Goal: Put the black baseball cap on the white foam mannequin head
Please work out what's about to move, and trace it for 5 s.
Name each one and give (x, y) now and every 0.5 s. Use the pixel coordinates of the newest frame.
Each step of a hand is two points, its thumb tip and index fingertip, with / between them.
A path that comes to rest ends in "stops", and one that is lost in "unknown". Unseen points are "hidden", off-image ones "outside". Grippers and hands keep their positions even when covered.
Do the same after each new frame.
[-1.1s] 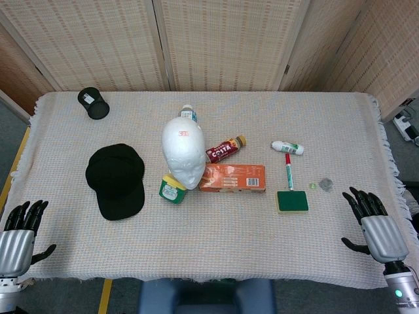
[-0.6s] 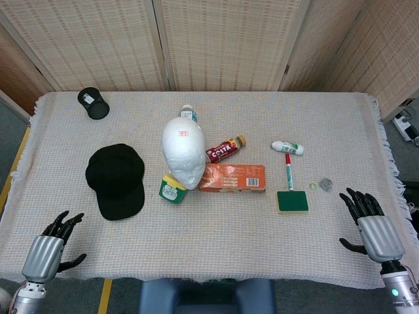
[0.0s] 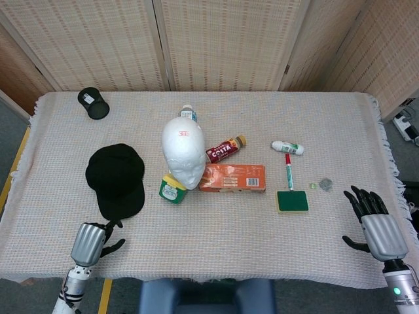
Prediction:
black baseball cap: (116, 181) (116, 181) (116, 181) (115, 180) (112, 175) (101, 158) (94, 123) (133, 112) (174, 134) (183, 150) (182, 155)
left robot hand: (124, 240)/(122, 226) (130, 227)/(129, 212) (124, 221)/(123, 207) (119, 216)/(117, 203) (108, 210)/(106, 197) (87, 191)/(83, 180) (74, 160)/(68, 150) (109, 150)/(104, 140) (147, 169)/(144, 160) (140, 187)/(136, 170) (113, 199)/(105, 167)
right robot hand: (342, 237)/(344, 191) (348, 233)/(351, 188) (348, 233)/(351, 188) (348, 235)/(350, 190) (346, 238)/(347, 191) (343, 241)/(343, 194) (345, 242)/(345, 194) (350, 240)/(353, 192) (354, 239)/(358, 190) (354, 240)/(358, 191) (353, 242)/(356, 193)

